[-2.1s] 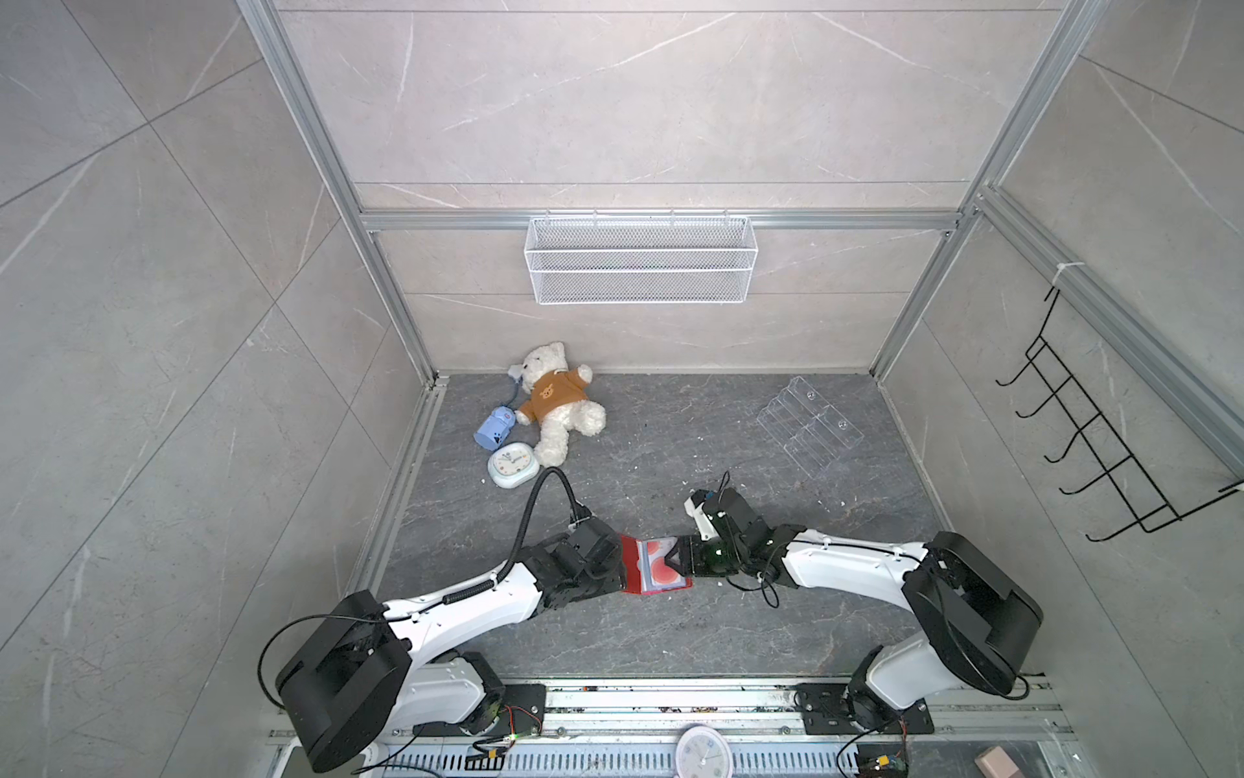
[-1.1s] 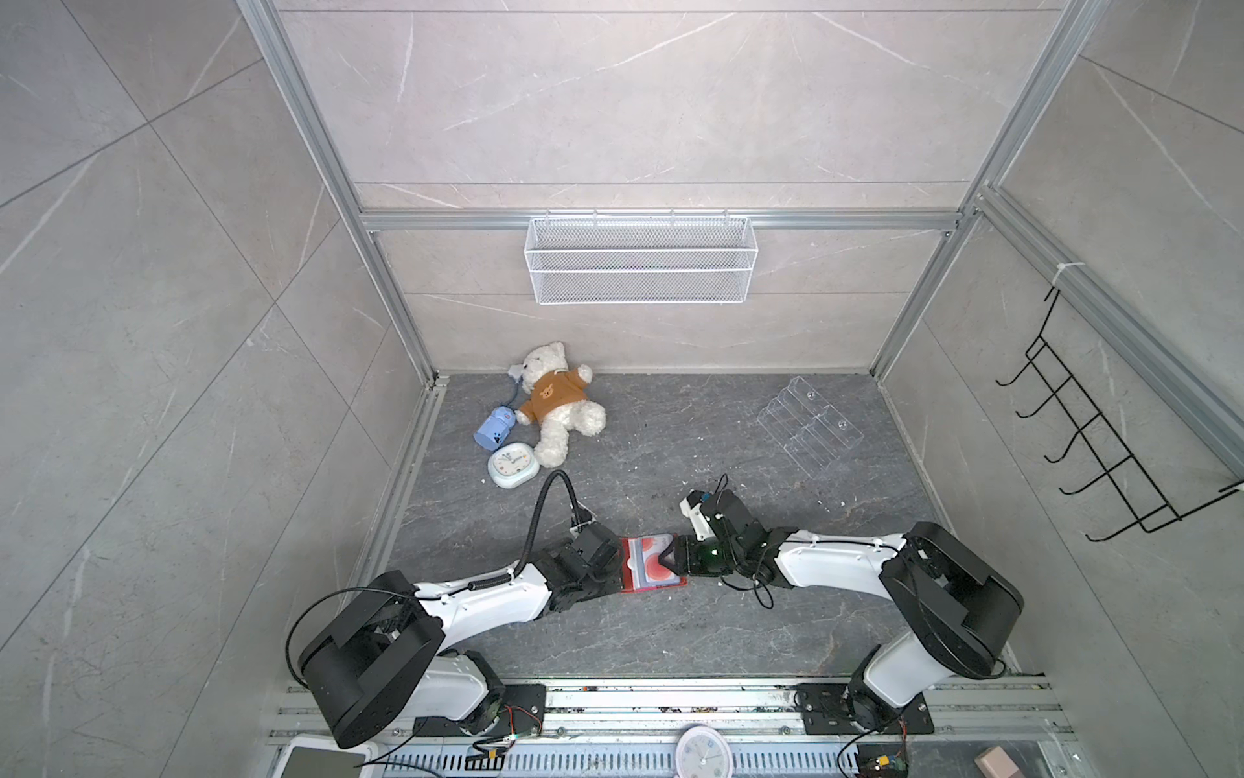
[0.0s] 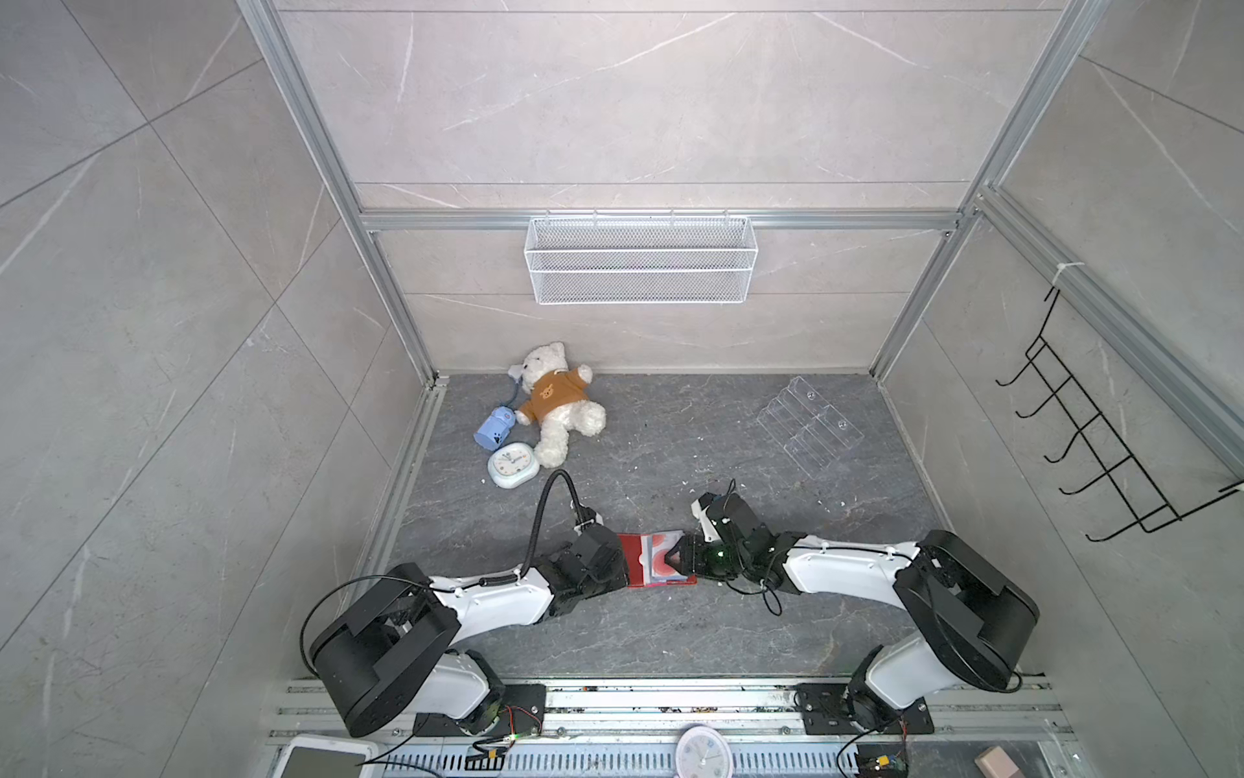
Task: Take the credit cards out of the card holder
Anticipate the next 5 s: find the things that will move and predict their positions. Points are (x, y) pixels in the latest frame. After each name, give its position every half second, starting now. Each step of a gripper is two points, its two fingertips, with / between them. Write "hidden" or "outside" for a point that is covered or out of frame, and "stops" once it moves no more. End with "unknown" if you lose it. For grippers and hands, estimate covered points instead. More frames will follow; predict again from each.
left gripper: (632, 574)/(630, 562) (632, 574)/(630, 562) (632, 574)/(630, 562) (626, 581)/(623, 569) (612, 596)/(608, 582) (610, 593)/(606, 581) (614, 582)/(610, 572) (622, 570)/(618, 562) stops
right gripper: (665, 560)/(667, 554) (659, 558)/(663, 550) (650, 555)/(656, 546) (643, 548)/(649, 540) (633, 548)/(641, 538) (624, 549)/(633, 540) (649, 556)/(655, 548) (657, 556)/(661, 550) (659, 557)/(663, 550) (659, 559)/(661, 550) (636, 566)/(626, 549)

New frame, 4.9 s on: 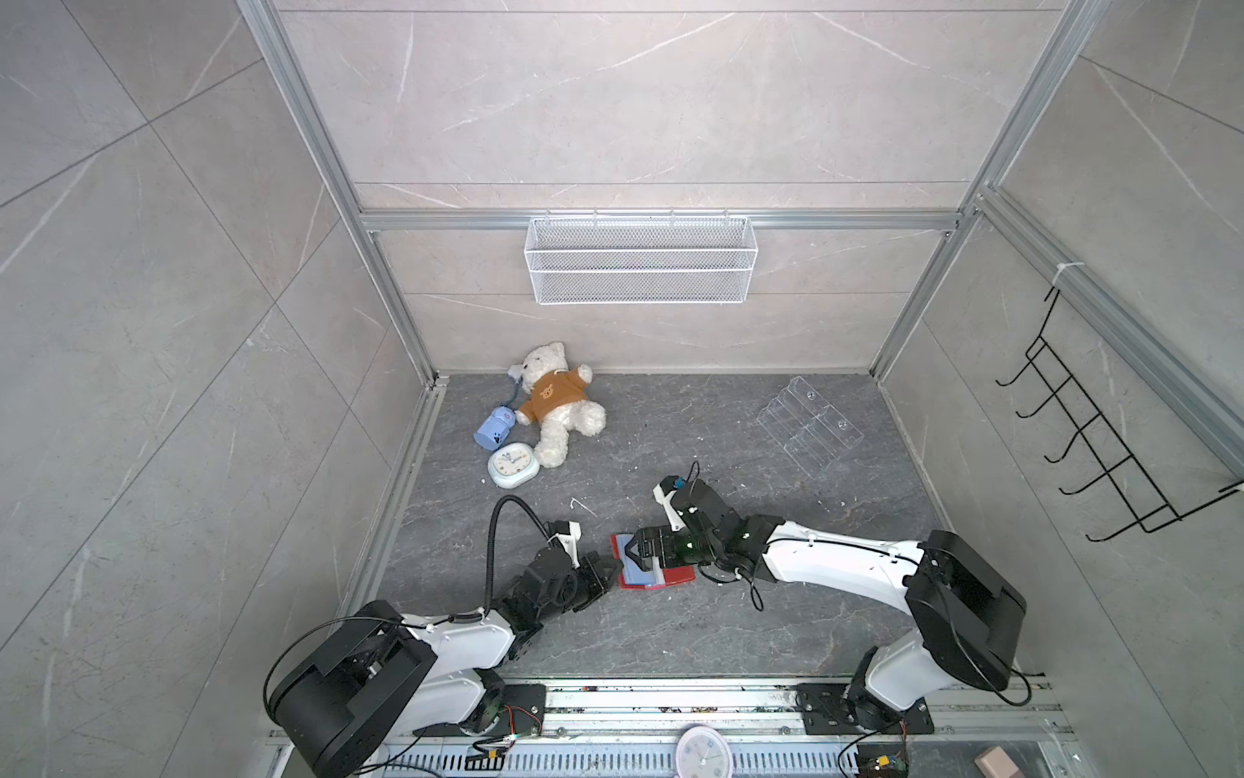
right gripper: (636, 566)/(626, 548) (637, 568)/(628, 550) (632, 566)/(622, 550) (639, 565)/(630, 548) (660, 556)/(654, 538) (653, 554)/(645, 535) (631, 563)/(621, 544) (630, 568)/(620, 548) (635, 569)/(626, 549) (645, 566)/(637, 547) (691, 546)/(686, 525)

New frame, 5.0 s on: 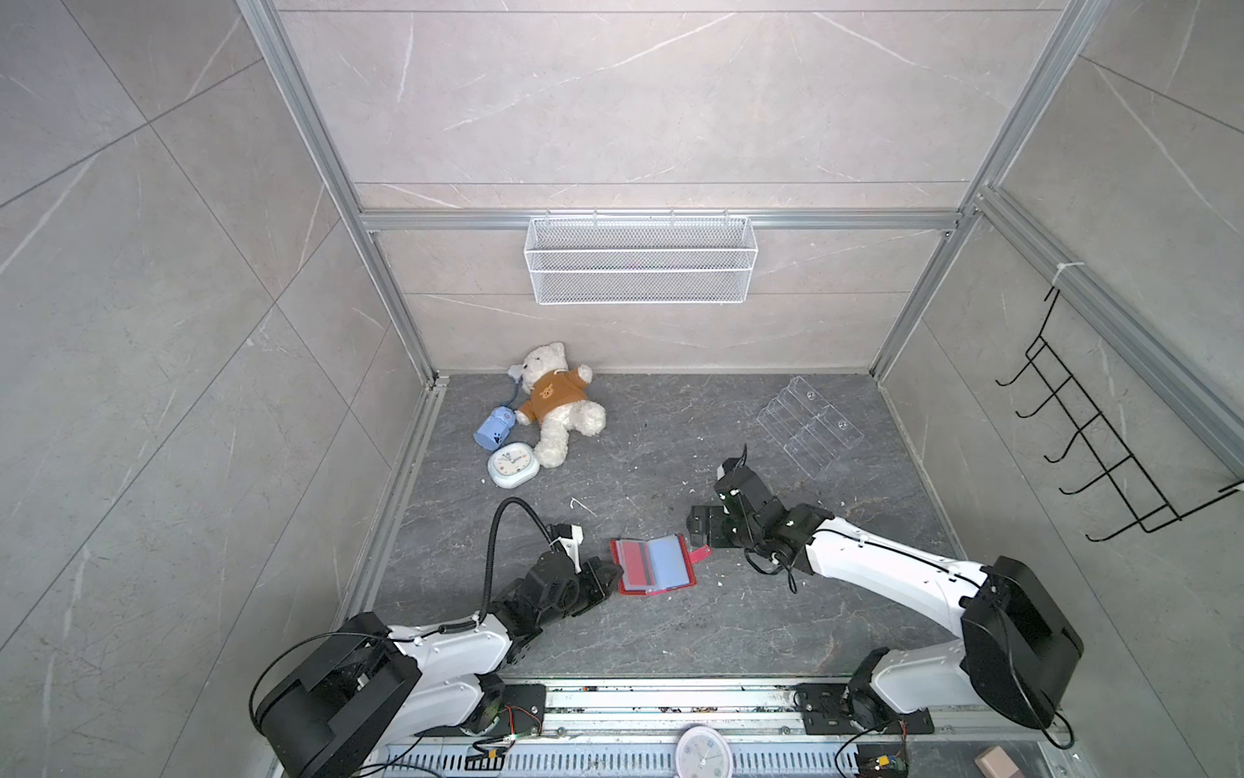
right gripper: (694, 545)/(690, 523) (628, 562)/(620, 543) (628, 570)/(620, 550) (627, 570)/(619, 550) (624, 570)/(616, 550) (630, 570)/(622, 551) stops

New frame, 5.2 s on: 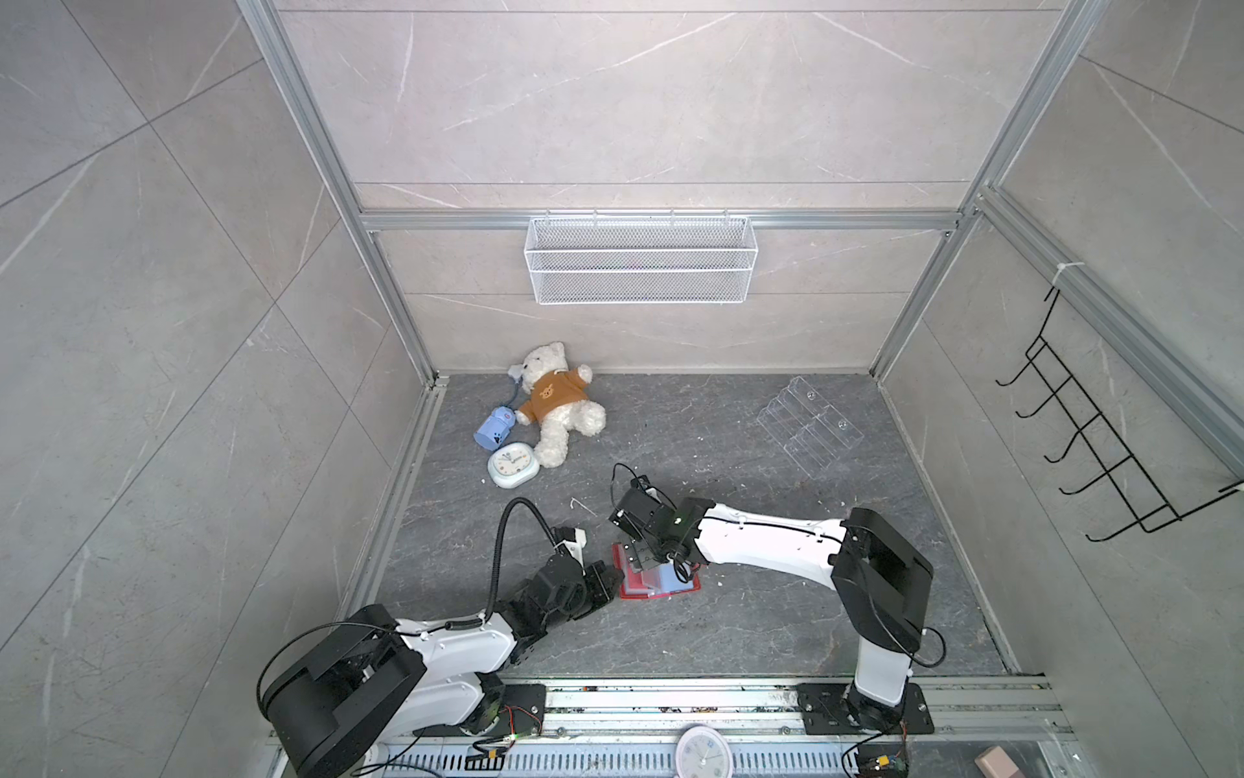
left gripper: (624, 574)/(620, 568) (615, 572)/(616, 555) (613, 567)/(619, 542) (633, 559)/(645, 536) (640, 571)/(651, 548) (644, 577)/(654, 557) (647, 574)/(653, 560) (650, 571)/(653, 563) (651, 570)/(653, 564) (651, 570)/(653, 564) (640, 571)/(642, 566)
right gripper: (638, 568)/(630, 548) (693, 560)/(685, 536) (734, 547)/(725, 521) (718, 523)/(709, 510) (702, 540)/(697, 530) (688, 554)/(686, 547) (680, 561)/(678, 555) stops

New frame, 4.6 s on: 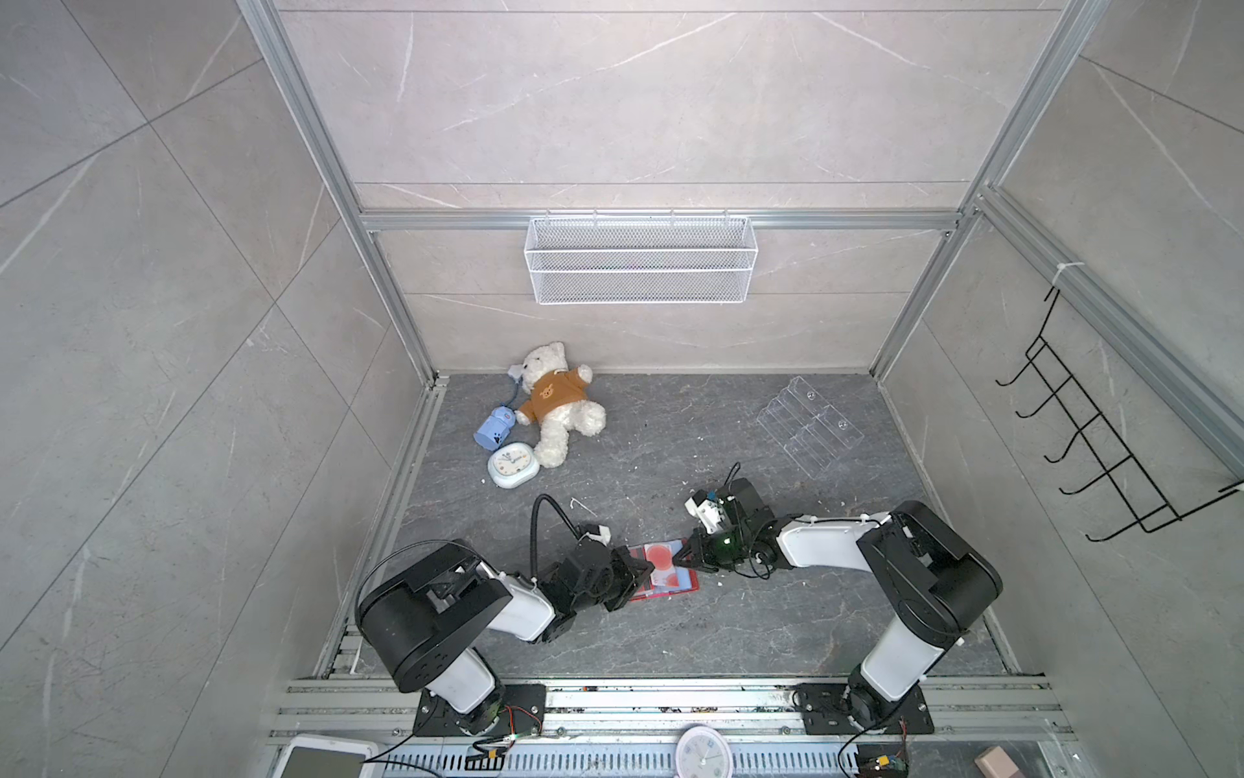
red and white credit card: (659, 566) (645, 570) (648, 559) (651, 548) (653, 539) (657, 539) stops
left gripper: (651, 570)/(653, 564) (638, 572)/(640, 566) (640, 563)/(642, 556) (642, 554)/(644, 547) (643, 547)/(645, 539) (648, 546)/(650, 538) (652, 545)/(654, 537) stops
right gripper: (676, 562)/(674, 556) (674, 564)/(673, 558) (713, 540)/(709, 530) (751, 515)/(745, 503) (791, 492)/(783, 478) (813, 474)/(806, 461) (835, 456)/(828, 444) (853, 441)/(846, 429) stops

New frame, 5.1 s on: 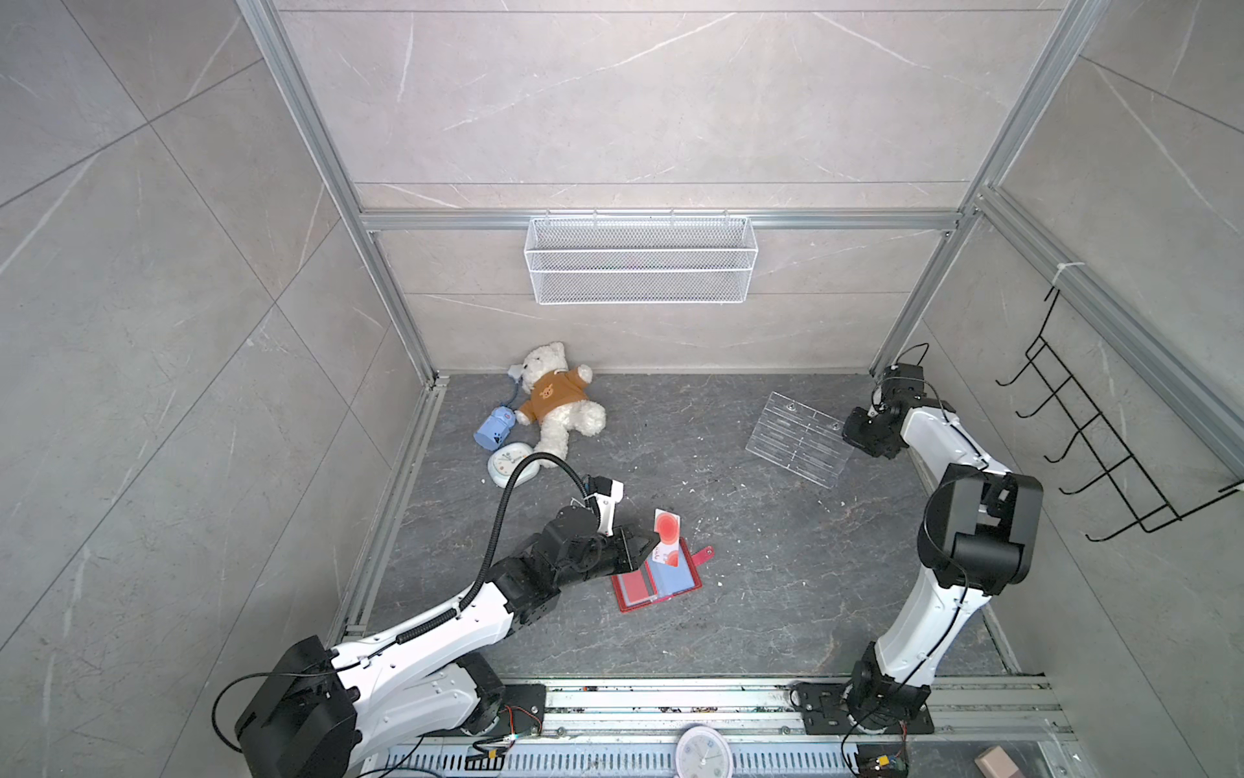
red and white credit card: (667, 537) (665, 533) (661, 530) (659, 527) (663, 521) (673, 506) (685, 511) (697, 504) (706, 488) (715, 471) (723, 453)
clear acrylic organizer: (801, 440) (737, 455) (708, 475) (694, 489) stops
left gripper: (657, 543)/(659, 535) (655, 539)/(659, 531) (653, 534)/(656, 528) (652, 533)/(653, 526) (654, 527)/(656, 520) (663, 512)/(665, 506) (674, 515)/(676, 509) (686, 506)/(688, 500) (695, 489)/(697, 483) (704, 471)/(706, 465) (713, 453)/(715, 447)
right gripper: (849, 442)/(842, 430) (785, 447)/(781, 434) (748, 464)/(746, 450) (731, 479)/(729, 466) (729, 476)/(726, 460) (731, 461)/(723, 438) (754, 477)/(733, 444) (767, 499)/(739, 463) (776, 516)/(746, 479) (785, 531)/(752, 494) (793, 547)/(758, 510)

